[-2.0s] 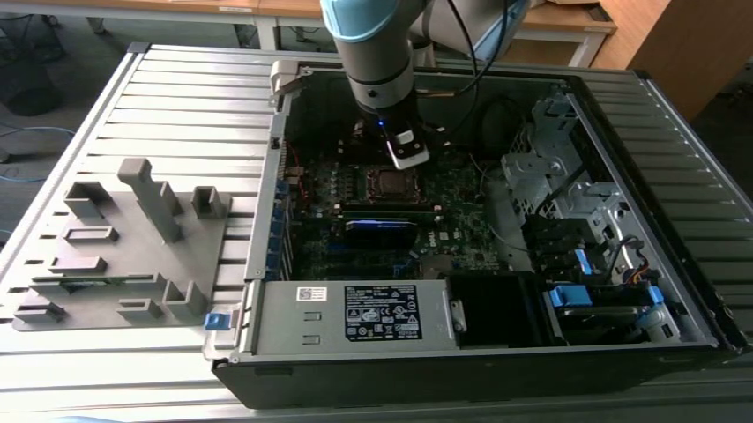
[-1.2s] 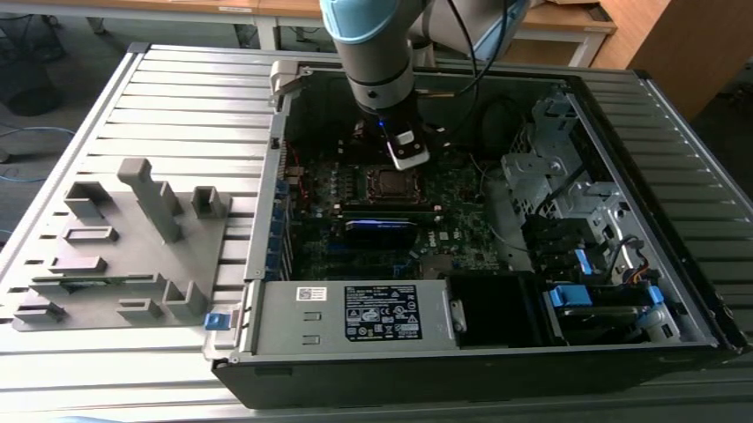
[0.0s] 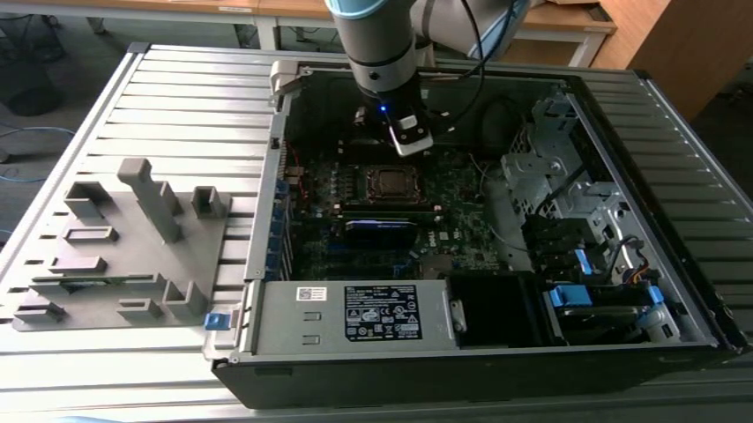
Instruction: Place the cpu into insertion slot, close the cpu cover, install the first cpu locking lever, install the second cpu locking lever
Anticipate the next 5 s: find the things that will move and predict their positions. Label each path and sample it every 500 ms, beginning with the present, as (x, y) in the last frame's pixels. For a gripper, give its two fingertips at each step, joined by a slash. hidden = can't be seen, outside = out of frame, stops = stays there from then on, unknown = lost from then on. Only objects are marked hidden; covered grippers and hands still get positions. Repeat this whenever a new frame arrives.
gripper: (408, 152)/(407, 152) (407, 152)/(407, 152) (400, 154)/(400, 154) (399, 155)/(398, 155) (399, 157)/(398, 157) (399, 165)/(399, 165) (398, 173)/(398, 173) (398, 173)/(398, 173) (391, 174)/(391, 174) stops

